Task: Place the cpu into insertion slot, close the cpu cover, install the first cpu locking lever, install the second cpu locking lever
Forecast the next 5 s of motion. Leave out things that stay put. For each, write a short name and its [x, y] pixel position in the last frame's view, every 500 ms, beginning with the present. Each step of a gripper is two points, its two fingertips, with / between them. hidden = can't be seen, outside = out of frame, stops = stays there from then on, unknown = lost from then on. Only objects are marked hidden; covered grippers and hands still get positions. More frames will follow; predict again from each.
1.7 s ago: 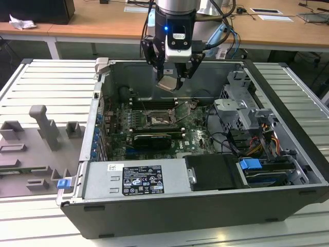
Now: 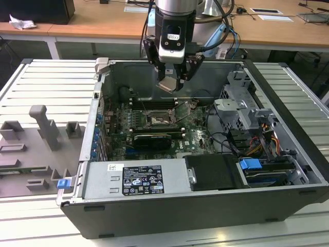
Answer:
silver CPU chip: [168, 85] [168, 85] [168, 86] [168, 87] [168, 88] [168, 89] [169, 90] [169, 91] stops
gripper: [177, 91]/[162, 84] [177, 91]/[163, 84] [177, 92]/[163, 85] [177, 93]/[163, 86] [177, 95]/[163, 87] [177, 95]/[163, 88] [177, 96]/[163, 89] [177, 97]/[163, 89] [177, 99]/[164, 90] stops

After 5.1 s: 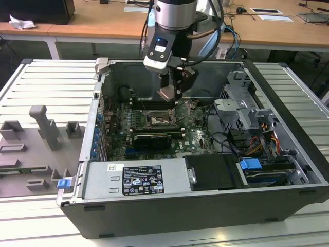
gripper: [176, 101]/[165, 91] [176, 102]/[166, 92] [176, 102]/[166, 92] [176, 103]/[167, 92] [176, 104]/[167, 93] [175, 105]/[168, 94] [175, 106]/[169, 94] [174, 107]/[170, 95] stops

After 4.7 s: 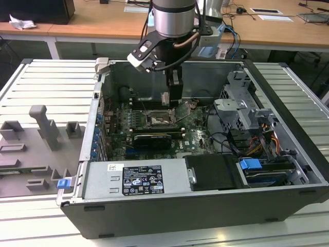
silver CPU chip: [170, 99] [171, 100] [171, 101] [171, 102] [171, 104] [170, 106] [170, 108] [170, 109] [169, 110] [168, 110] [165, 110]
gripper: [173, 108]/[172, 96] [173, 109]/[173, 97] [172, 110]/[173, 98] [172, 111]/[173, 100] [171, 113]/[172, 102] [171, 116]/[172, 104] [171, 118]/[172, 106] [171, 119]/[171, 107] [170, 120]/[171, 109] [168, 121]/[168, 109] [164, 120]/[164, 109]

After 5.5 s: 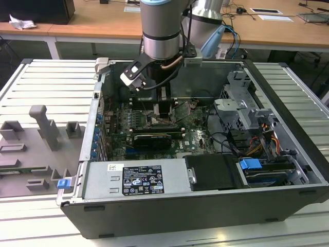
silver CPU chip: [163, 110] [162, 109] [162, 109] [162, 109] [162, 110] [161, 112] [161, 113] [160, 114] [160, 115] stops
gripper: [164, 119]/[163, 108] [164, 118]/[163, 107] [164, 118]/[163, 107] [164, 118]/[163, 107] [163, 117]/[162, 106] [162, 119]/[161, 108] [161, 121]/[160, 110] [161, 124]/[159, 113] stops

